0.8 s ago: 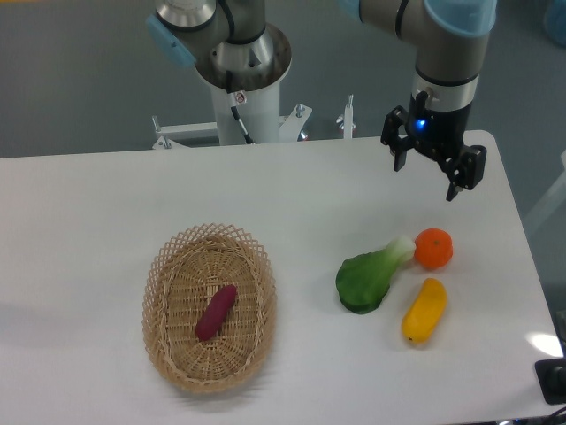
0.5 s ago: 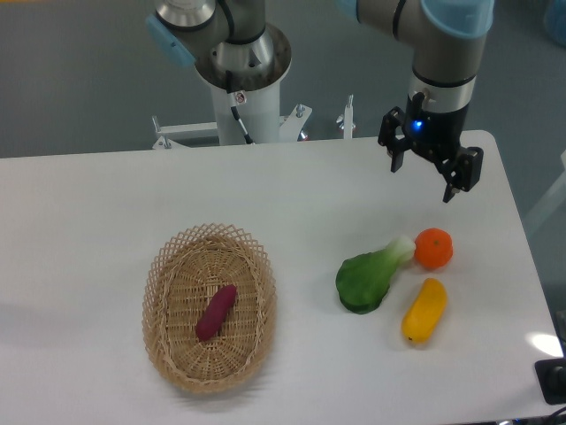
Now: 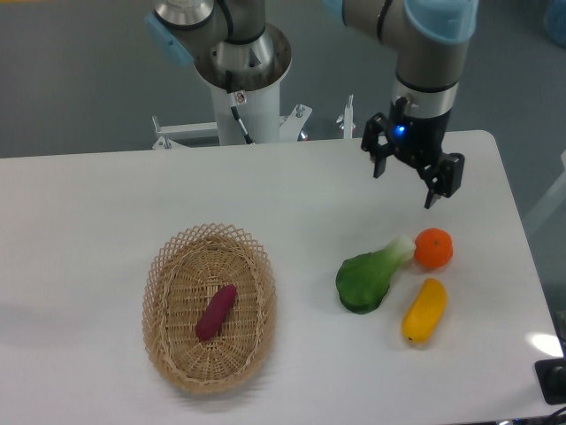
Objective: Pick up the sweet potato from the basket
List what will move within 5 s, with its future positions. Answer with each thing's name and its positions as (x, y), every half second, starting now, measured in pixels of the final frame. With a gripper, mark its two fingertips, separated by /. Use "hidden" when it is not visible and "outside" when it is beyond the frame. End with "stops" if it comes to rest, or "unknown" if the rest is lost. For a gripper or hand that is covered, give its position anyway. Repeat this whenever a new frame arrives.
purple sweet potato: (216, 312) (216, 312) (216, 312) (216, 312) (216, 312) (216, 312) (222, 312) (237, 312) (251, 312) (323, 282) (384, 253)
gripper: (429, 202)/(382, 174) (378, 221)/(326, 199) (287, 263)/(235, 245) (241, 301)/(195, 281) (235, 311)/(191, 291) (229, 317)/(186, 297) (235, 318)/(193, 299) (220, 317)/(204, 309) (240, 314)/(228, 309) (330, 284)/(316, 278) (416, 239)/(402, 233)

